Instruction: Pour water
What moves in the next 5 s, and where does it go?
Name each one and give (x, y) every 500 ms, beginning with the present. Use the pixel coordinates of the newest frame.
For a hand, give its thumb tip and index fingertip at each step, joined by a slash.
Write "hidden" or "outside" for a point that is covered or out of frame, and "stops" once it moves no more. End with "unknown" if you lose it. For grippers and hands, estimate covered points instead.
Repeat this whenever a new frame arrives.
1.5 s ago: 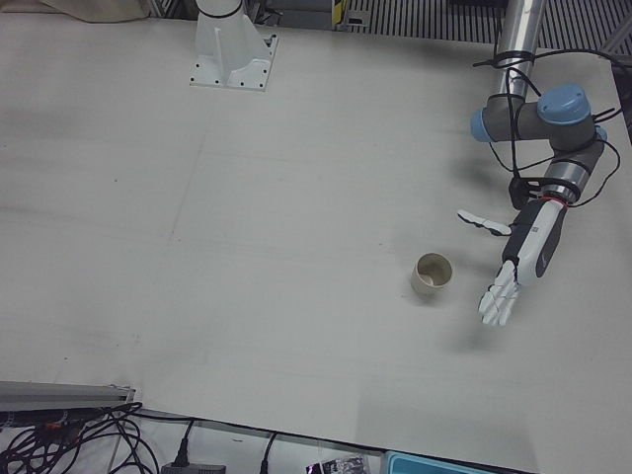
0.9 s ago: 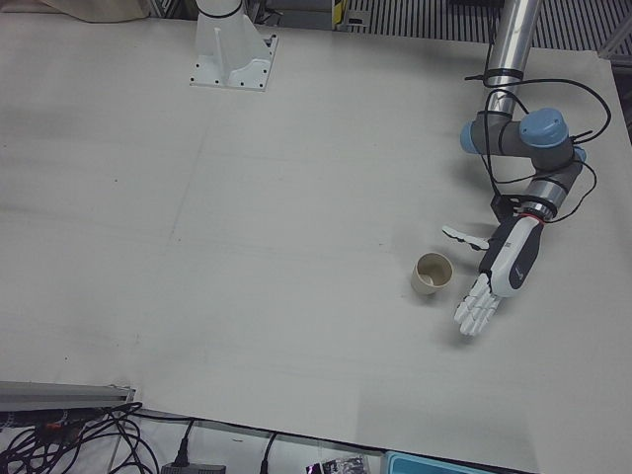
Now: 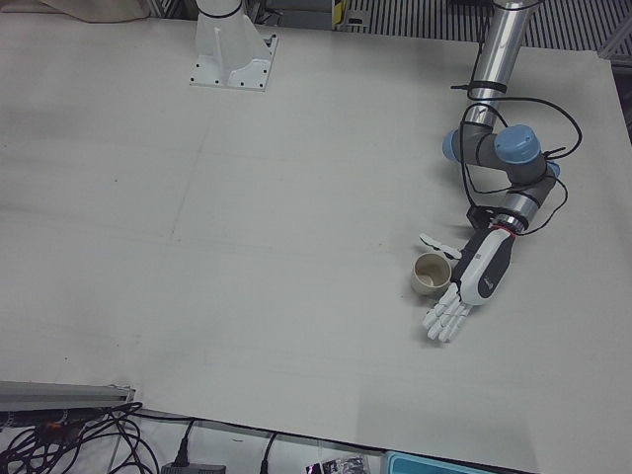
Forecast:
beige cup: (432, 274) (428, 273) (425, 272) (410, 268) (392, 263) (377, 258) (373, 255) (370, 252) (368, 250) (371, 250) (308, 236)
white five-fingered robot hand: (422, 236)/(425, 325) (418, 237)/(417, 308) (414, 238)/(408, 291) (402, 239)/(392, 283) (388, 239)/(373, 278) (376, 240)/(356, 273) (373, 237)/(353, 270) (370, 234)/(349, 268) (369, 232)/(347, 266) (372, 232)/(350, 266) (308, 219)/(287, 252)

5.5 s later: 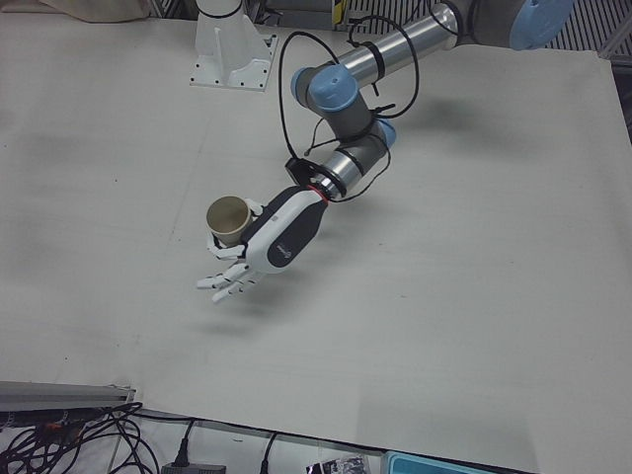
beige cup: (230, 220) (158, 195) (89, 171) (66, 169) (47, 163) (42, 162) (39, 162) (112, 198) (191, 237) (267, 260) (340, 277)
white five-fingered robot hand: (230, 202)/(210, 235) (161, 180)/(142, 209) (93, 159)/(76, 185) (71, 158)/(52, 183) (53, 152)/(31, 177) (48, 151)/(26, 176) (45, 151)/(23, 176) (116, 184)/(95, 212) (193, 220)/(173, 251) (268, 241)/(249, 274) (340, 258)/(322, 289)

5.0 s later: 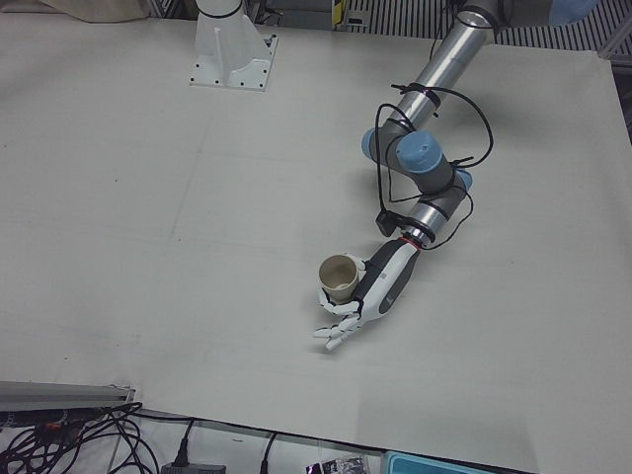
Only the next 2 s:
beige cup: (339, 277) (375, 278) (412, 278) (428, 279) (428, 279)
white five-fingered robot hand: (339, 258)/(321, 289) (376, 259)/(358, 291) (413, 261)/(394, 292) (424, 254)/(408, 297) (415, 242)/(405, 306)

